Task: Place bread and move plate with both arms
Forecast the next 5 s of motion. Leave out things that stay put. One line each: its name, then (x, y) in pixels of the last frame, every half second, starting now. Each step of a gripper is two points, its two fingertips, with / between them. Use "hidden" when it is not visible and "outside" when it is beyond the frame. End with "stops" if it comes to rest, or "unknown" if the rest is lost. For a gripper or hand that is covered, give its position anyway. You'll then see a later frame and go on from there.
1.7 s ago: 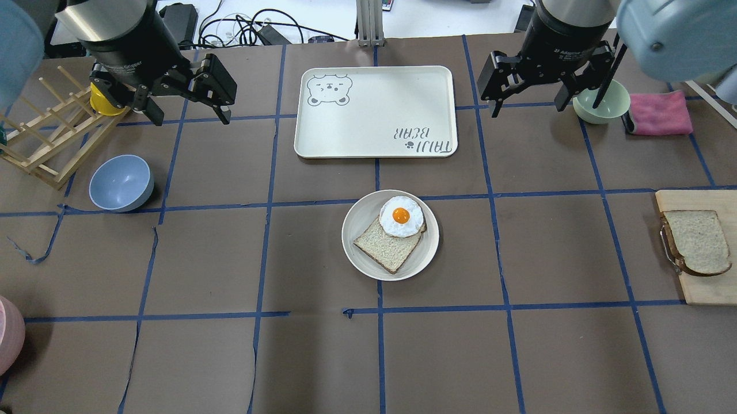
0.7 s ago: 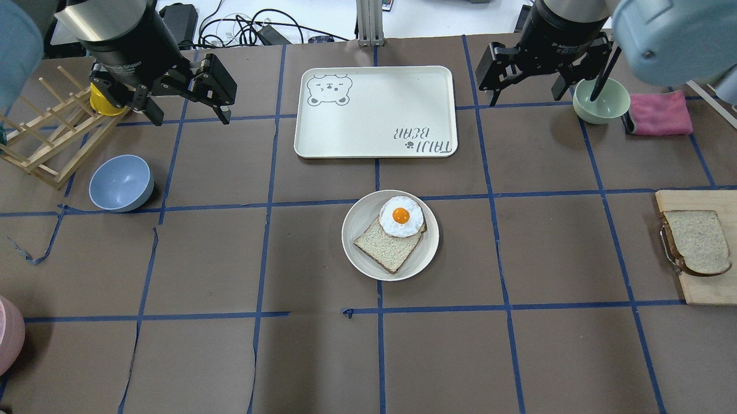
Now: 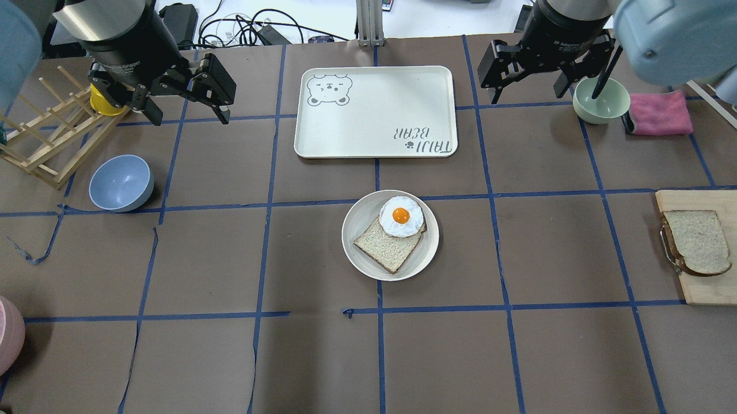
robot's right gripper: (494, 98)/(552, 94) (495, 97)/(554, 93) (511, 95)/(570, 94) (622, 104)/(678, 108) (699, 157)/outside (704, 215)/outside (700, 239)/(730, 246) (701, 243)/(726, 248) (699, 244)/(722, 248) (700, 245)/(719, 249) (709, 248)/(711, 249)

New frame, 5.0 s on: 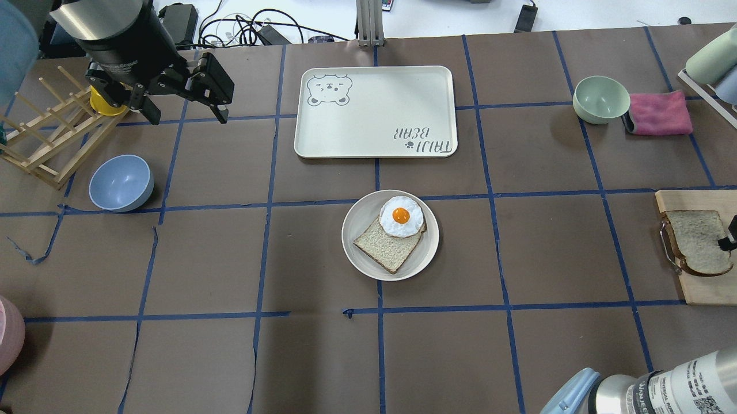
bread slice with dark crust: (699, 241) (705, 239) (704, 220) (598, 212) (491, 204) (393, 198) (386, 215) (383, 226) stops
robot's left gripper: (162, 120)/(223, 118) (162, 120)/(223, 118) (162, 120)/(223, 118) (162, 120)/(223, 118) (162, 120)/(223, 118) (163, 121)/(224, 119) (165, 123)/(225, 120) (168, 126)/(228, 121) (207, 161)/(261, 146) (291, 228)/(334, 213) (326, 249)/(361, 236)
robot's right gripper: (709, 249)/(711, 249) (719, 245)/(720, 245) (724, 222)/(725, 222) (628, 189)/(629, 189) (474, 178)/(476, 178) (410, 204)/(412, 205) (399, 231)/(401, 232) (396, 226)/(405, 229) (406, 159)/(447, 173) (492, 84)/(546, 82) (502, 92)/(564, 85)

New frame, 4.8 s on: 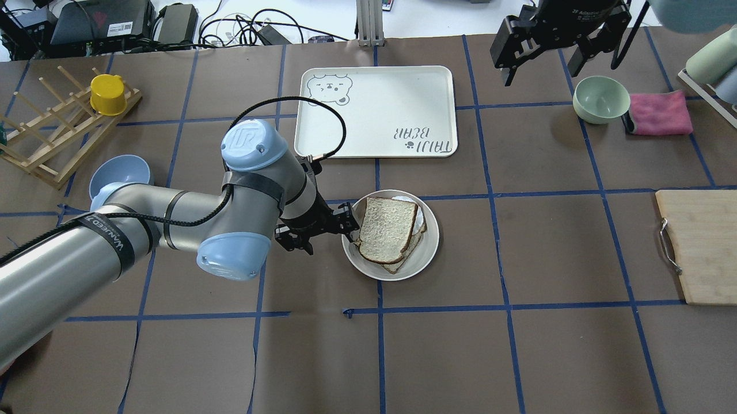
bread slice with dark crust: (387, 229) (387, 229) (387, 229) (387, 227) (387, 208) (387, 190) (381, 150) (374, 105) (369, 99) stops
round white plate: (390, 235) (390, 235) (390, 235) (391, 232) (391, 215) (392, 197) (387, 156) (380, 111) (376, 103) stops
pale square bread slice: (389, 241) (389, 241) (389, 241) (389, 239) (390, 221) (391, 202) (386, 161) (380, 115) (376, 109) stops
fried egg: (401, 216) (401, 216) (401, 216) (401, 214) (401, 197) (401, 180) (395, 141) (387, 97) (382, 90) stops
robot's left gripper: (312, 248)/(350, 235) (332, 250)/(363, 238) (340, 249)/(362, 241) (345, 244)/(358, 239) (350, 236)/(353, 234) (350, 212)/(353, 211) (344, 154)/(346, 152) (344, 117)/(345, 116) (339, 120)/(341, 119) (324, 119)/(349, 102) (279, 125)/(323, 105)
robot's right gripper: (506, 82)/(566, 75) (501, 98)/(562, 91) stops

